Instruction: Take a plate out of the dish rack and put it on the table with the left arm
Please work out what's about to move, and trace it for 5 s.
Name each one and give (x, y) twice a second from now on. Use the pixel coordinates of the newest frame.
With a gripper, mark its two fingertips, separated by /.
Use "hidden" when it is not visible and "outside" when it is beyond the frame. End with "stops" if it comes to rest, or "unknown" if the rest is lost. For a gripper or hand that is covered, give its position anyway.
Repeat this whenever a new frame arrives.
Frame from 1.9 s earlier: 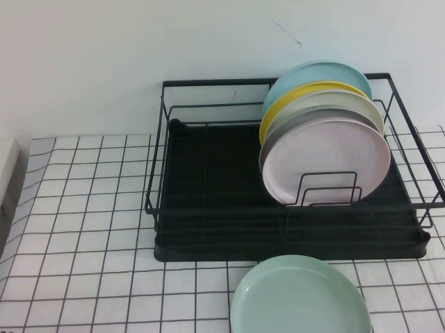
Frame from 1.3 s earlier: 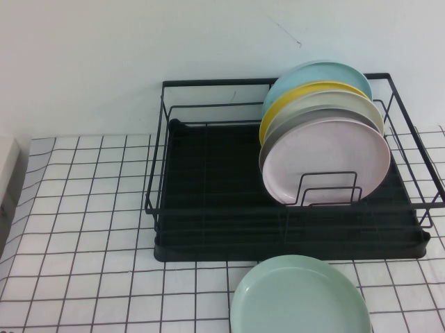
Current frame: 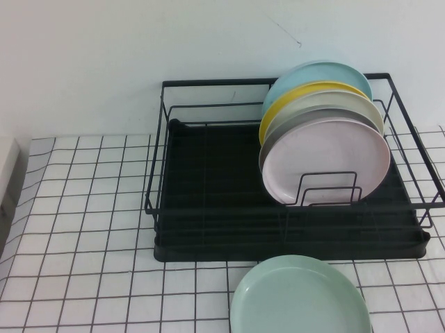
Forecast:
pink plate: (326, 162) (326, 162) (326, 162) (326, 162) (326, 162) (328, 160) (331, 165) (331, 182) (332, 200) (287, 271) (298, 293)
robot's left gripper: outside outside (85, 101)/(85, 101) (227, 90)/(227, 91) (280, 109)/(295, 131) (282, 130)/(287, 136) (300, 74)/(304, 79) outside (262, 144)/(268, 147) (231, 243)/(237, 243) (248, 266)/(254, 267)

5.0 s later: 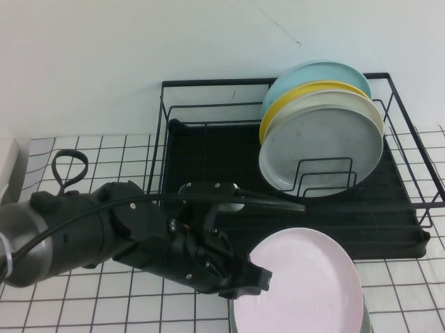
pink plate: (298, 293) (302, 297) (303, 300) (301, 309) stops
robot's left gripper: (248, 266)/(254, 267) (244, 276)/(276, 282) (238, 279)/(274, 286) (216, 267)/(235, 272) (166, 175)/(166, 176) (119, 171)/(119, 171) outside (13, 326)/(13, 326) outside outside outside

